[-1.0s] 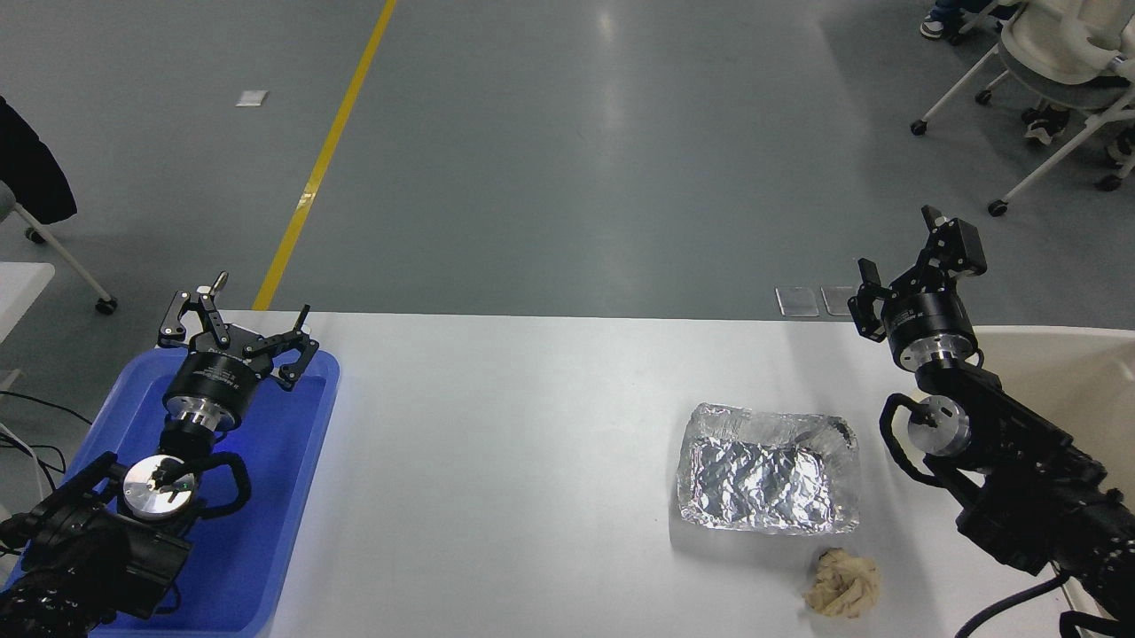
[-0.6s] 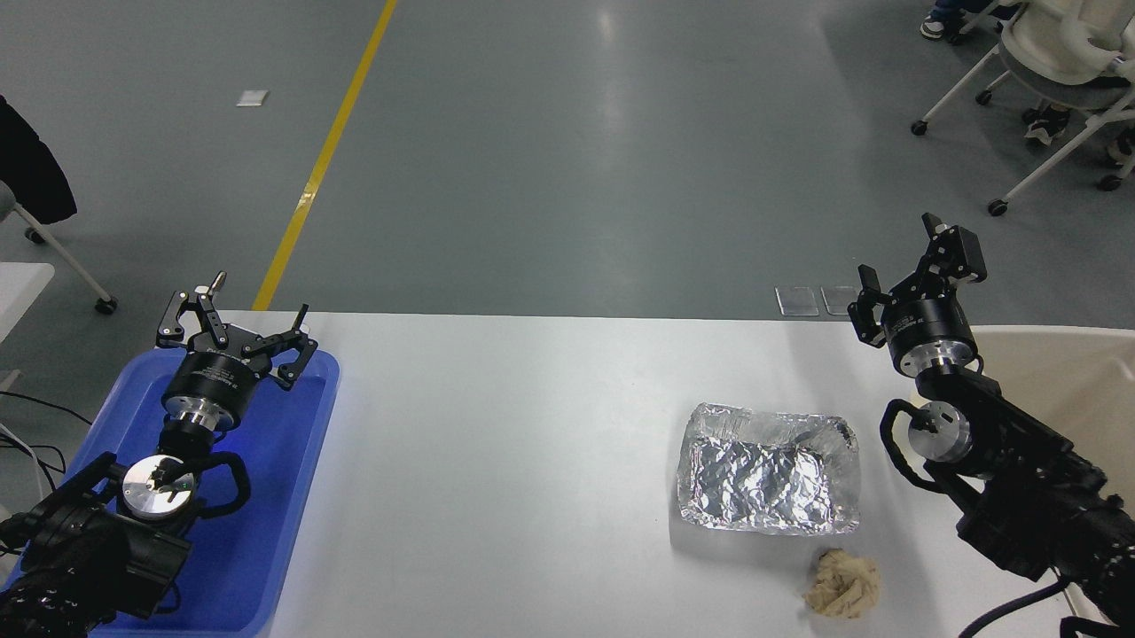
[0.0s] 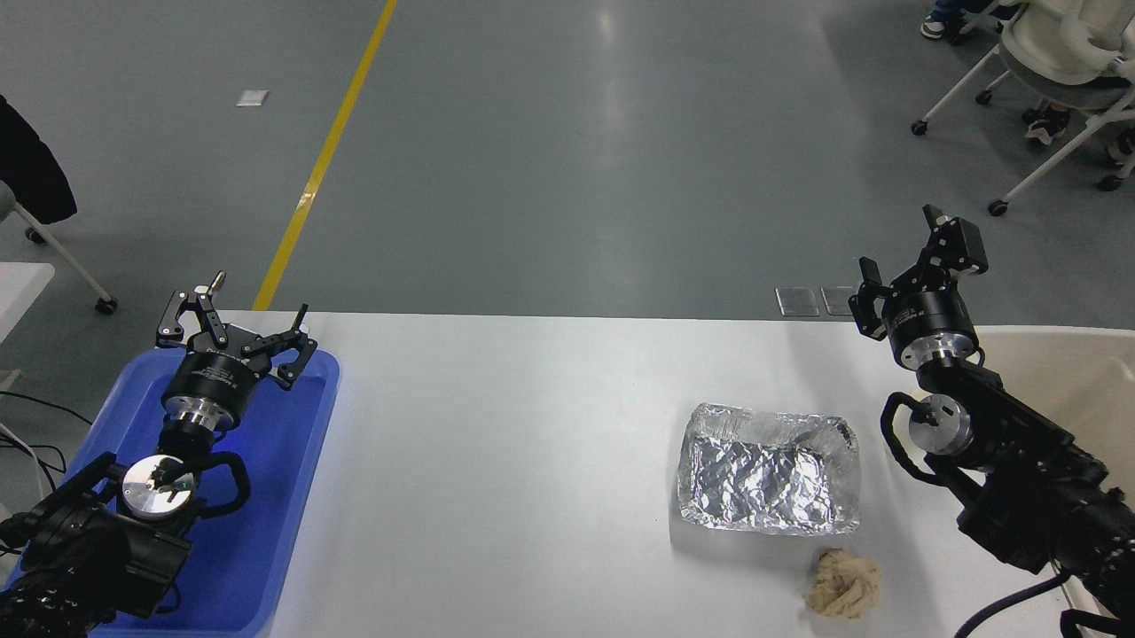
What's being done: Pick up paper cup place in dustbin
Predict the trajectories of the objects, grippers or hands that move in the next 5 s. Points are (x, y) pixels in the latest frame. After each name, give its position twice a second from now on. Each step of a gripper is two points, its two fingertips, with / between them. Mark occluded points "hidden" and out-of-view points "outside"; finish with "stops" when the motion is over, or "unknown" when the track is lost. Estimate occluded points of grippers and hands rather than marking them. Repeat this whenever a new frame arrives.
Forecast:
right gripper: (864, 259)/(928, 206) (893, 232)/(954, 176) (906, 180)/(932, 110) (877, 188)/(893, 165) (944, 283)/(953, 258) (947, 339)/(1023, 354) (958, 382)/(1047, 405) (951, 405)/(1020, 424) (938, 411)/(955, 418) (940, 413)/(942, 425) (929, 403)/(929, 415)

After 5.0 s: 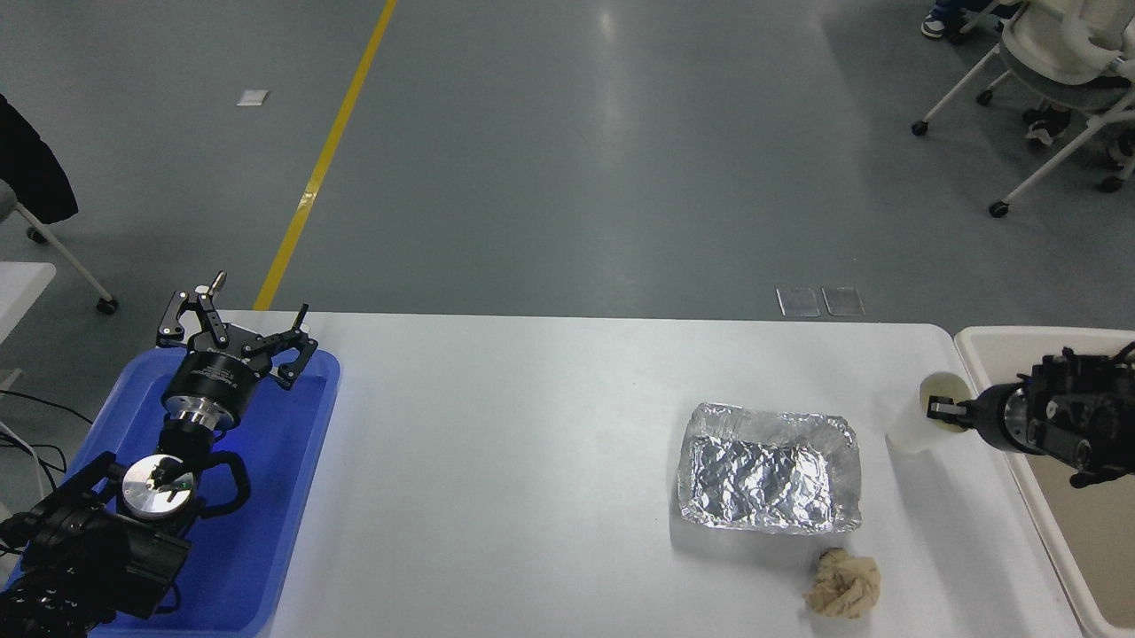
white paper cup: (929, 413) (961, 306) (1014, 203) (1052, 190) hidden hidden (1121, 428) (1103, 450) hidden hidden hidden
right gripper: (929, 402)/(929, 415) (973, 290)/(973, 306) (1044, 172)/(1037, 196) (1087, 152)/(1078, 181) outside outside outside (1087, 434)/(1082, 446) (1040, 363)/(1037, 374) (942, 255)/(956, 246) (909, 204)/(981, 214)

